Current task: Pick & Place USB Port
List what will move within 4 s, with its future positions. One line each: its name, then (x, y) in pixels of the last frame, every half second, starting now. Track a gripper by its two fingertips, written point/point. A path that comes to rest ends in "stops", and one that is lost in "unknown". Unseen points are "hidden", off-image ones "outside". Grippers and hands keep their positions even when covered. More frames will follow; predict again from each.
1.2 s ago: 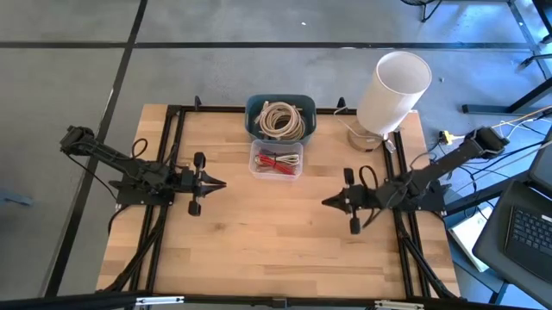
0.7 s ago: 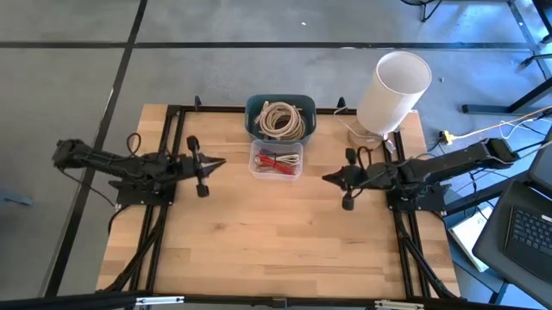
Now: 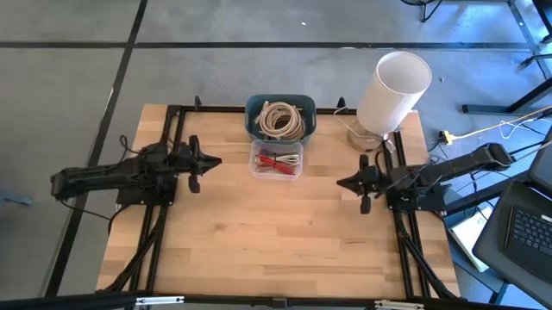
robot's right gripper: (337, 182)/(337, 182) (338, 189)/(338, 189) (338, 190)/(338, 189) (340, 184)/(340, 183) (349, 162)/(349, 161) (348, 161)/(349, 159) (348, 161)/(349, 159) (348, 185)/(348, 183) (348, 185)/(347, 183)

